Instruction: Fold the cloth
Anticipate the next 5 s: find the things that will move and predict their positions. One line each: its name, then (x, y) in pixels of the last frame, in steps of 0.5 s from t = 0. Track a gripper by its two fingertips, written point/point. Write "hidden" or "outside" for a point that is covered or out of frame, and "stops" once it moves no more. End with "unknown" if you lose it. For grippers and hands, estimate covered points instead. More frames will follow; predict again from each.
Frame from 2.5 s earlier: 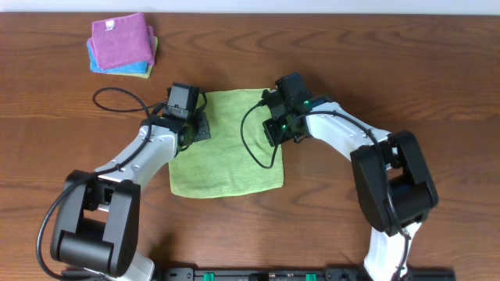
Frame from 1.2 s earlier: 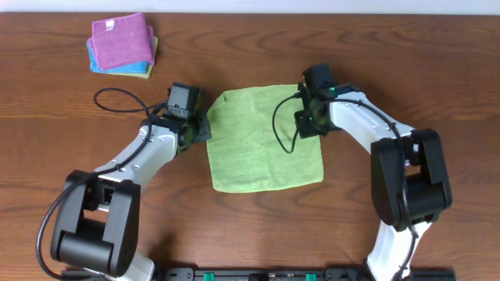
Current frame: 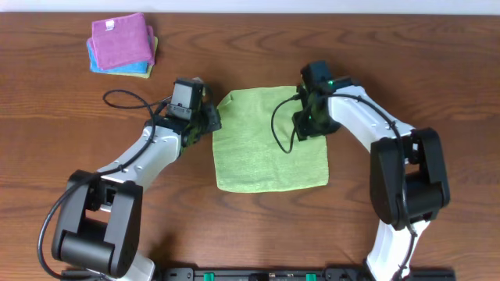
green cloth: (270, 139) (270, 139) (270, 139) (268, 138) (262, 134) (256, 132) stops
robot's left gripper: (214, 115)/(215, 115) (230, 115)/(230, 115) (235, 113)/(235, 113) (234, 109)/(235, 109) (223, 103)/(224, 103) (219, 100)/(219, 100) (200, 103)/(201, 103) (192, 157)/(193, 157) (191, 176)/(199, 173) (189, 169)/(200, 163) (199, 167)/(208, 161)
robot's right gripper: (299, 134)/(318, 130) (309, 114)/(330, 109) (326, 139)/(346, 133) (324, 176)/(345, 169) (321, 196)/(343, 190) (310, 188)/(333, 184) (312, 170)/(333, 168) (316, 171)/(334, 173) (307, 173)/(324, 176) (304, 172)/(320, 175) (299, 167)/(313, 169)

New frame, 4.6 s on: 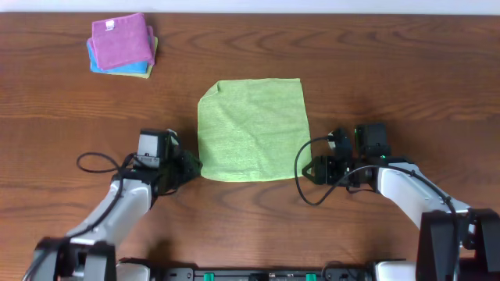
green cloth: (253, 130) (253, 130) (253, 130) (254, 131) (254, 125) (255, 114) (254, 105) (252, 98) stops
robot's left gripper: (192, 167)/(203, 162) (200, 168)/(210, 162) (205, 172)/(212, 167) (208, 166)/(209, 166) (212, 146)/(213, 146) (204, 120)/(205, 119) (207, 104)/(207, 103) (206, 77)/(206, 77) (205, 87)/(205, 87) (206, 95)/(206, 94) (198, 102)/(207, 98)
robot's right gripper: (304, 171)/(319, 173) (298, 167)/(312, 169) (299, 169)/(311, 171) (306, 175)/(306, 175) (306, 159)/(306, 159) (310, 133)/(310, 133) (302, 109)/(302, 109) (301, 87)/(301, 87) (300, 91)/(300, 91) (301, 100)/(301, 100) (295, 101)/(311, 105)

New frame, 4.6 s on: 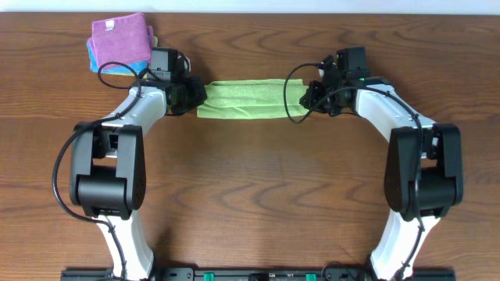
robot's left gripper: (205, 95)/(206, 94) (196, 104)/(205, 100) (185, 58)/(189, 58) (207, 76)/(207, 76) (212, 85)/(212, 85) (212, 96)/(213, 96) stops
robot's right gripper: (301, 101)/(303, 101) (296, 103)/(311, 108) (308, 83)/(325, 86) (326, 94)/(347, 97) (338, 96)/(359, 99) (336, 98)/(361, 102) (320, 103)/(348, 110) (300, 109)/(322, 117) (285, 99)/(302, 108) (284, 99)/(298, 107) (287, 90)/(303, 97)

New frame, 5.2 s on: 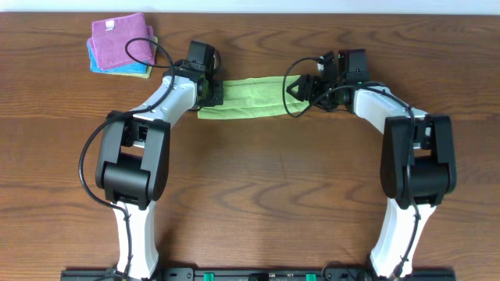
green cloth: (252, 98) (251, 99) (250, 101) (241, 97) (232, 98) (231, 99) (226, 100) (223, 100) (221, 102) stops
robot's left gripper: (213, 97)/(214, 97) (213, 98)/(214, 98) (214, 99)/(214, 99) (214, 99)/(214, 99) (214, 99)/(214, 99) (187, 64)/(188, 64) (151, 70)/(152, 70) (153, 74)/(154, 74) (153, 74)/(154, 74) (154, 76)/(154, 76) (159, 94)/(174, 91)
robot's right gripper: (290, 90)/(305, 96) (289, 94)/(294, 96) (291, 97)/(291, 97) (264, 83)/(264, 83) (251, 88)/(251, 88) (250, 86)/(250, 86) (224, 89)/(224, 89) (221, 95)/(221, 95) (198, 98)/(215, 96) (194, 100)/(212, 99) (246, 81)/(264, 83)

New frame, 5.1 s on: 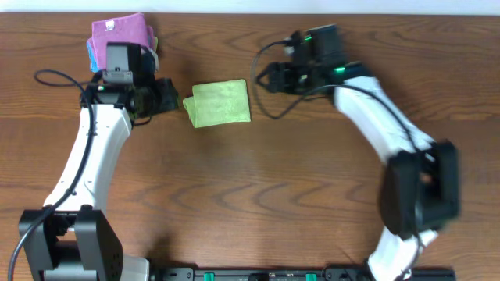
green cloth: (219, 103) (219, 103) (219, 103) (219, 103) (219, 103) (219, 103) (219, 103) (220, 104) (226, 100) (222, 74) (200, 49)
robot's left gripper: (162, 100)/(179, 95) (169, 114)/(188, 107) (171, 117)/(190, 108) (179, 115)/(197, 106) (189, 112)/(207, 102) (193, 110)/(210, 101) (189, 111)/(202, 101) (199, 106)/(210, 98) (218, 110)/(218, 110) (218, 74)/(218, 73) (197, 39)/(197, 39)
robot's right gripper: (262, 78)/(283, 81) (335, 106)/(369, 102) (369, 193)/(418, 193) (390, 193)/(440, 203) (394, 192)/(445, 204) stops

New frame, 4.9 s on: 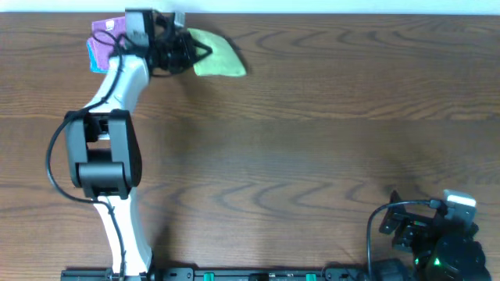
green cloth: (213, 54) (149, 32) (134, 31) (129, 28) (124, 29) (120, 38) stops
robot's left gripper: (207, 47)/(207, 47) (143, 30)/(144, 30) (129, 27)/(129, 27) (122, 22)/(123, 22) (118, 29)/(118, 29) (97, 42)/(119, 39) (74, 50)/(106, 43) (54, 48)/(88, 37) (67, 30)/(72, 28) outside (130, 29)/(130, 29)

